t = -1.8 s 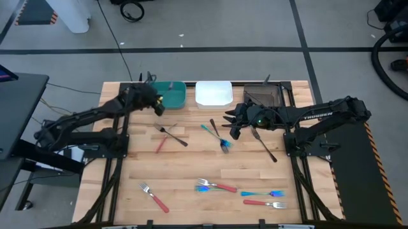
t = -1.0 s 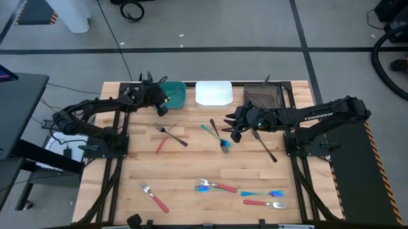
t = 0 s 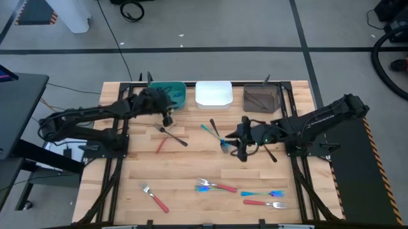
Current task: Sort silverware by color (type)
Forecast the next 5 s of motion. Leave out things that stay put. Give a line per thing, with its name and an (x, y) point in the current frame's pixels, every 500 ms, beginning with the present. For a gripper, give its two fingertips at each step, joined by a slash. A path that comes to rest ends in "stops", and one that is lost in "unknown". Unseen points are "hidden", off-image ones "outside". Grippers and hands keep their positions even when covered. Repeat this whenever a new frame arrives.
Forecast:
red-handled fork: (217, 186) (217, 186) (217, 186) (217, 186) (217, 186) (217, 186) (217, 184) (217, 183) (218, 177) stops
robot's left gripper: (178, 104)/(179, 107) (183, 135)/(183, 139) (183, 143)/(182, 147) (182, 143)/(183, 147) (182, 143)/(183, 146) (182, 143)/(183, 146) (182, 143)/(183, 146) (180, 143)/(180, 147) stops
robot's right gripper: (225, 142)/(225, 138) (215, 165)/(215, 160) (215, 175)/(214, 169) (218, 191)/(217, 185) (217, 189)/(216, 184) (217, 188)/(217, 183) (217, 189)/(216, 183) (215, 184)/(215, 182) (213, 174)/(213, 174) (219, 176)/(219, 173) (221, 181)/(220, 177)

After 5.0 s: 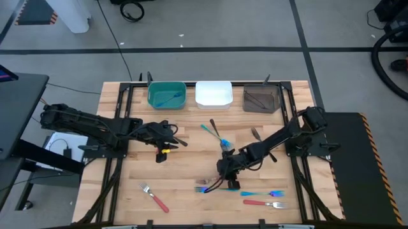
red-handled fork: (216, 179) (215, 179) (215, 176) (220, 134) (217, 111) (215, 97) stops
robot's left gripper: (179, 143)/(178, 147) (179, 143)/(178, 147) (179, 143)/(178, 147) (179, 141)/(179, 144) (179, 139)/(180, 143) (180, 139)/(180, 143) (180, 139)/(180, 142) (180, 139)/(180, 143) (170, 131)/(171, 135) (171, 130)/(171, 136) (173, 132)/(173, 138)
robot's right gripper: (221, 181)/(220, 177) (220, 181)/(219, 177) (219, 175)/(218, 174) (214, 129)/(214, 128) (219, 94)/(219, 92) (215, 94)/(216, 91) (219, 103)/(220, 99) (236, 117)/(238, 114) (234, 126)/(236, 123) stops

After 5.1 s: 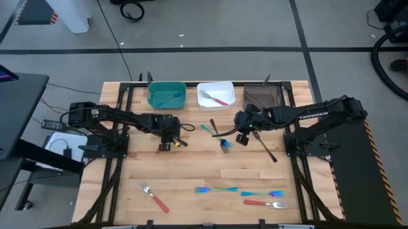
black fork: (171, 135) (173, 134) (178, 131) (195, 123) (205, 120) (207, 119) (208, 114) (208, 109) (208, 105) (209, 99) (222, 85)
robot's left gripper: (174, 133)/(173, 138) (174, 135)/(174, 135) (179, 131)/(179, 131) (198, 122)/(199, 122) (208, 120)/(208, 121) (210, 116)/(211, 117) (211, 112)/(211, 113) (210, 105)/(210, 105) (210, 105)/(210, 105) (209, 101)/(209, 101) (207, 94)/(207, 95)
robot's right gripper: (234, 127)/(235, 124) (234, 127)/(235, 124) (229, 131)/(231, 128) (230, 143)/(231, 140) (220, 138)/(222, 135) (214, 128)/(217, 124) (212, 114)/(215, 110) (214, 111)/(217, 108) (212, 101)/(216, 98) (211, 93)/(213, 90) (211, 86)/(211, 86)

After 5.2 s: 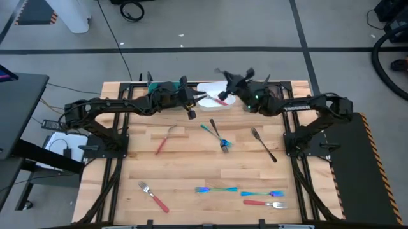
black fork: (229, 77) hidden hidden hidden hidden hidden hidden hidden (260, 99) stops
robot's left gripper: (205, 92)/(206, 94) (200, 85)/(201, 89) (201, 95)/(202, 99) (197, 101)/(199, 105) (197, 101)/(199, 105) (197, 102)/(198, 105) (197, 102)/(198, 105) (197, 102)/(198, 106) (197, 102)/(198, 106) (197, 102)/(198, 106) (202, 108)/(203, 111)
robot's right gripper: (222, 74)/(223, 73) (240, 79)/(241, 79) (252, 93)/(253, 93) (261, 99)/(262, 99) (261, 101)/(263, 100) (264, 99)/(266, 96) (244, 96)/(247, 94) (238, 103)/(240, 101) (248, 94)/(251, 93) (256, 87)/(258, 86) (251, 87)/(253, 85)

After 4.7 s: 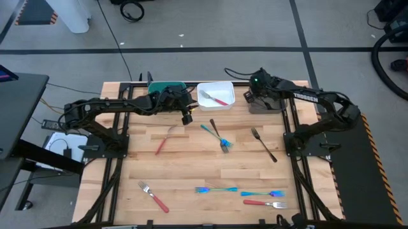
robot's left gripper: (197, 102)/(198, 106) (205, 110)/(205, 114) stops

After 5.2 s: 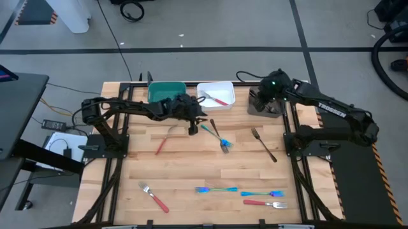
robot's left gripper: (207, 116)/(208, 120) (212, 128)/(212, 132) (214, 133)/(214, 137) (215, 133)/(215, 137) (214, 133)/(214, 136) (214, 133)/(214, 135) (214, 134)/(214, 134) (213, 133)/(213, 135) (216, 134)/(217, 137) (217, 134)/(217, 135) (216, 131)/(216, 131)

